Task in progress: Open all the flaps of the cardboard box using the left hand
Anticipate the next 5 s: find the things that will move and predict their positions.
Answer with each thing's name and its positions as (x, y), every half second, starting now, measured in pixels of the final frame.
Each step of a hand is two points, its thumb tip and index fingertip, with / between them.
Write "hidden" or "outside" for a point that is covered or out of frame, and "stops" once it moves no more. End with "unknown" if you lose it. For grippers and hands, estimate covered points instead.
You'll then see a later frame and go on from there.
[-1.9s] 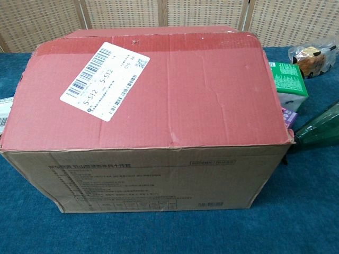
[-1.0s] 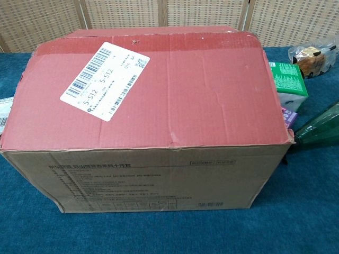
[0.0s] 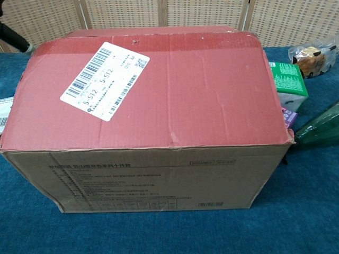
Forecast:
five-fingered robot hand: (57, 61)/(66, 5) outside outside outside outside (71, 25)/(85, 0) (74, 35)/(86, 6) (84, 39)/(111, 5) (65, 18)/(124, 13) (66, 21)/(130, 13) outside

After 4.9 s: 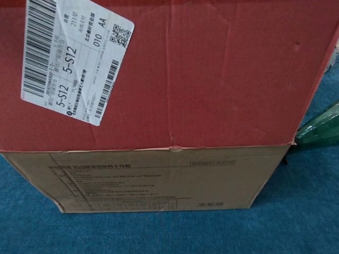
red and brown cardboard box: (148, 120) (148, 125) (148, 130) (148, 130) (148, 130) (148, 130) (148, 130) (148, 130) (148, 130) (153, 130) (154, 130)
five-fingered robot hand: outside outside (26, 91)/(129, 64) (65, 76)/(108, 44) (106, 73)/(118, 12) (128, 78)/(154, 6) (145, 80)/(183, 3) (158, 61)/(192, 0) (175, 20)/(208, 0) outside outside

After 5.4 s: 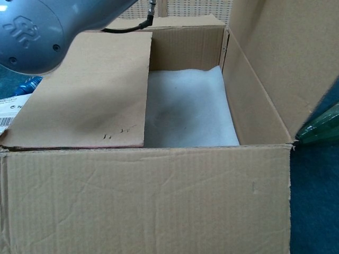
red and brown cardboard box: (154, 130) (154, 130) (154, 130) (154, 130) (154, 130) (154, 130) (154, 130) (154, 130) (154, 130) (145, 128) (141, 128)
five-fingered robot hand: outside (292, 3)/(313, 0) (242, 42)/(274, 0) (184, 68)/(213, 21) (180, 67)/(178, 49) (195, 71)/(172, 58) (191, 87)/(166, 71) (187, 95)/(162, 77) (180, 96)/(155, 76) (162, 77)/(136, 59) (144, 47)/(117, 30)

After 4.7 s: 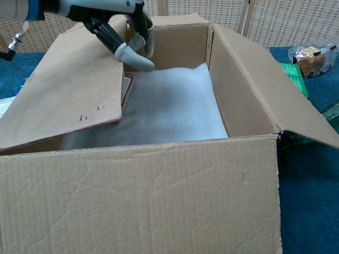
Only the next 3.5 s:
five-fingered robot hand: (154, 68)/(128, 51) (137, 33)/(110, 15) (108, 3)/(82, 0) outside outside outside outside outside

